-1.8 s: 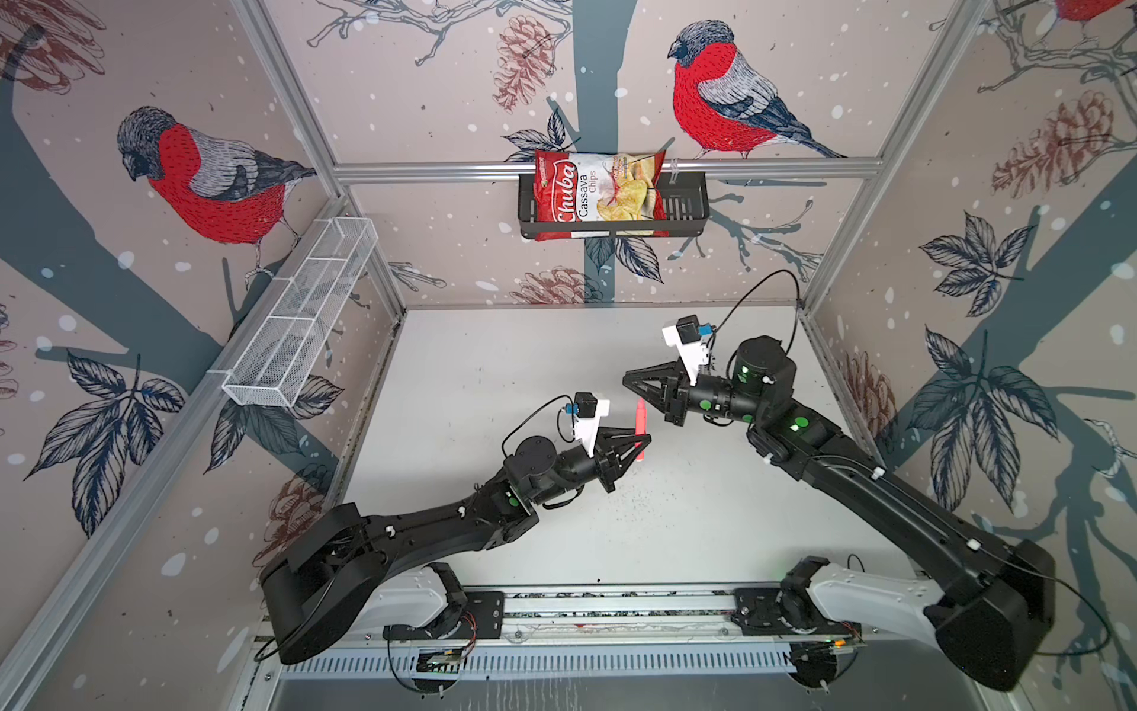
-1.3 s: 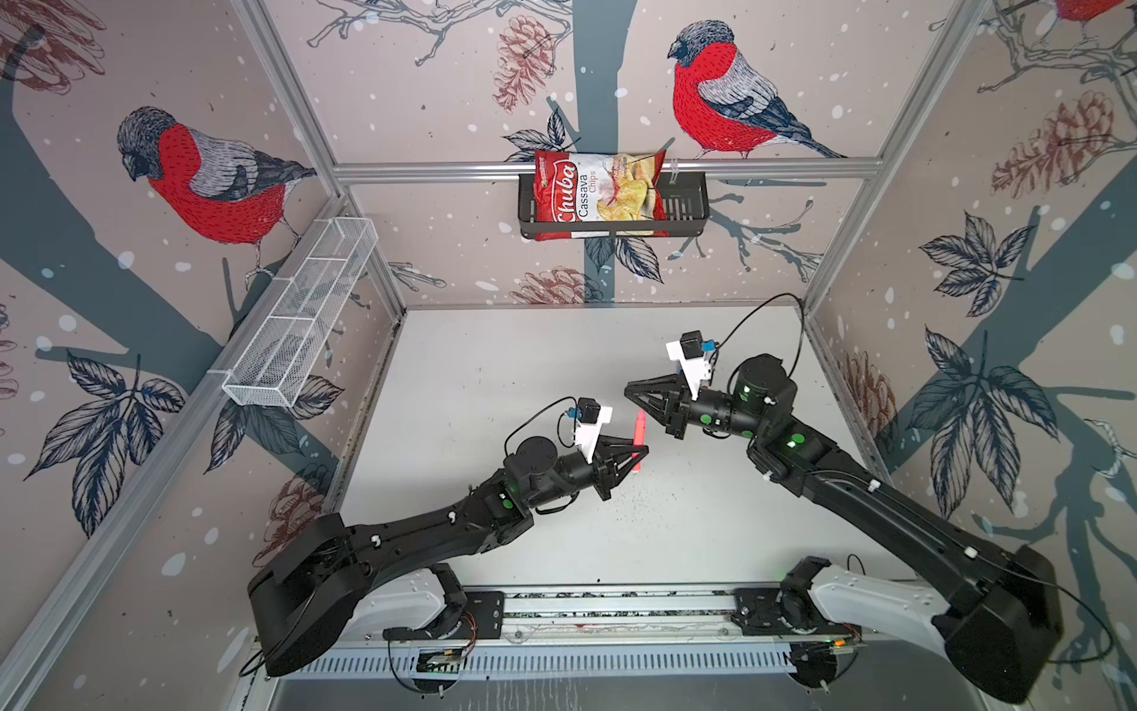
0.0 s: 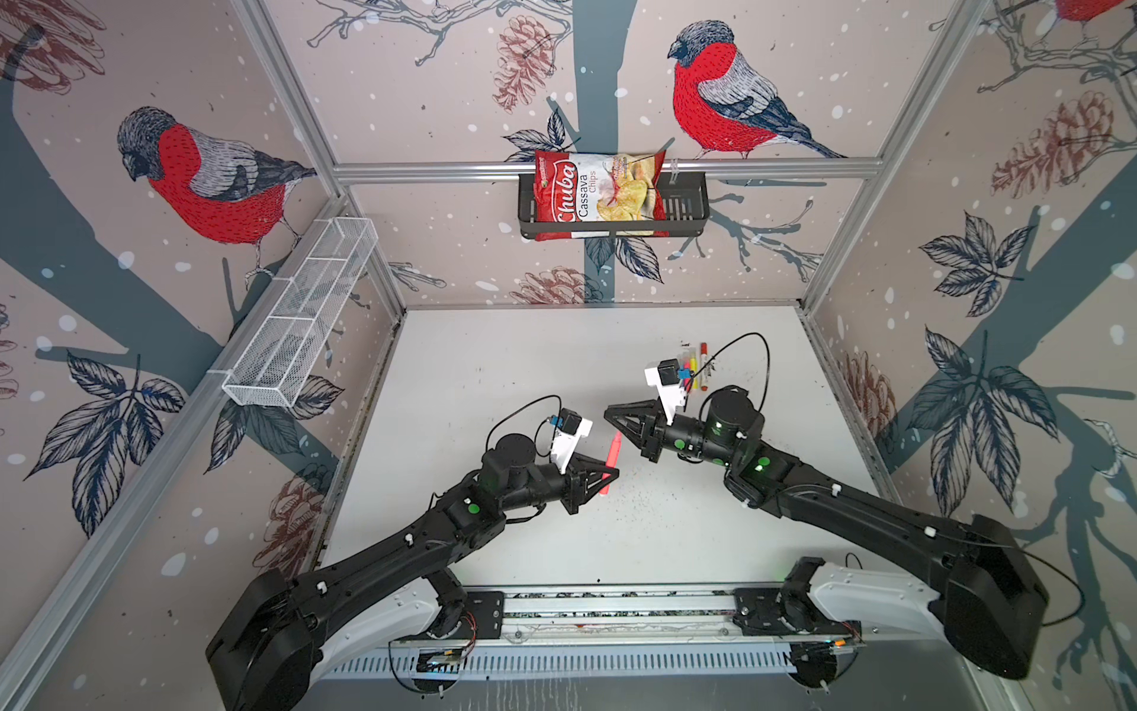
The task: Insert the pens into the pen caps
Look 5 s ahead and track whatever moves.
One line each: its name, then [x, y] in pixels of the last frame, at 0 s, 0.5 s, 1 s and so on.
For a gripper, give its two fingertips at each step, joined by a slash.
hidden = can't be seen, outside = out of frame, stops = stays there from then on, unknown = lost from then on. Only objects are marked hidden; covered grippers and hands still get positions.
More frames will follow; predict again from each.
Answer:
pink highlighter pen: [613, 460] [604, 466] [599, 453] [590, 427] [581, 400] [596, 401] [609, 395] [631, 379] [646, 376] [655, 380] [672, 380]
robot's left gripper: [613, 464]/[616, 467] [602, 470]/[605, 474] [599, 477]/[603, 480] [596, 420]/[600, 424] [589, 405]/[593, 409] [603, 410]/[608, 414] [603, 409]/[611, 416] [562, 404]/[585, 414] [526, 412]/[552, 416] stops
robot's right gripper: [605, 419]/[607, 415] [601, 428]/[604, 425] [597, 435]/[600, 431] [602, 429]/[613, 414] [617, 412]/[627, 396] [593, 407]/[600, 394] [595, 401]/[597, 397] [633, 369]/[637, 367] [637, 375]/[641, 375] [652, 378]/[657, 378] [667, 375]/[682, 374]

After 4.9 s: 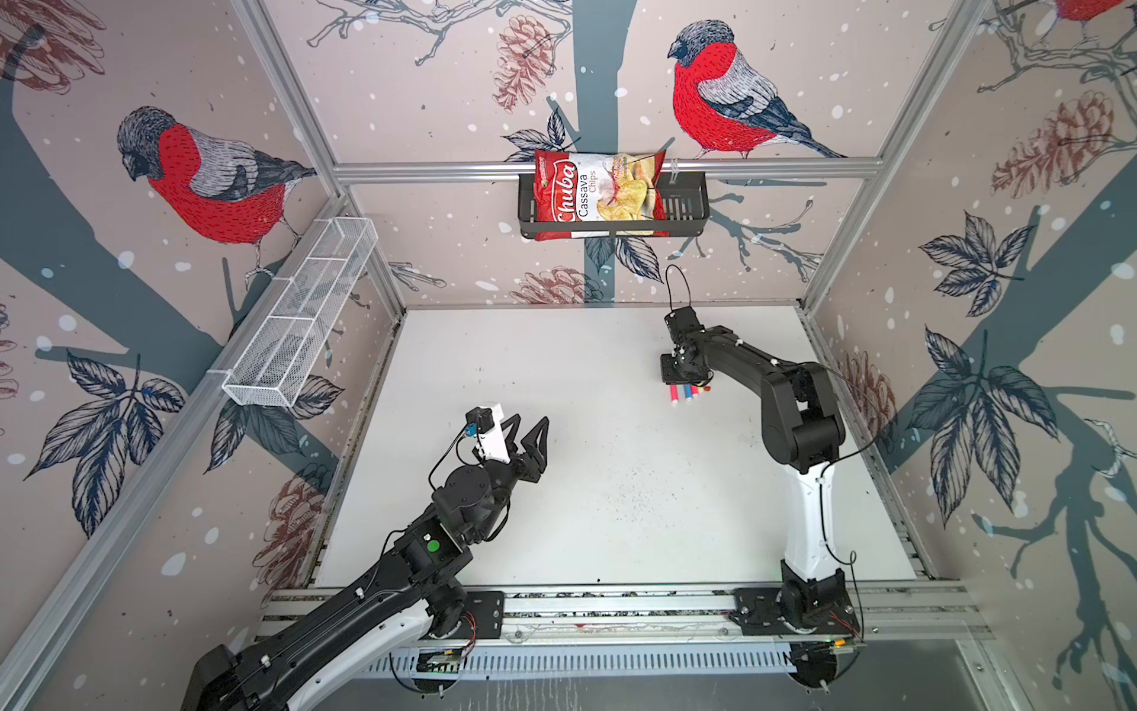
robot's left gripper: [520, 416]/[546, 419] [516, 416]/[542, 418] [448, 434]/[494, 420] [414, 455]/[463, 432] [401, 460]/[445, 427] [403, 445]/[445, 415] [424, 436]/[470, 418] [430, 423]/[477, 408] [431, 422]/[477, 413] [435, 424]/[481, 419] [432, 394]/[476, 390]
robot's right gripper: [667, 378]/[681, 377] [675, 362]/[693, 362] [735, 371]/[768, 377] [796, 425]/[841, 453] [833, 408]/[872, 442] [803, 407]/[844, 436] [791, 402]/[836, 427] [769, 410]/[818, 429] [778, 405]/[826, 426] [783, 390]/[830, 411] [774, 391]/[818, 409]

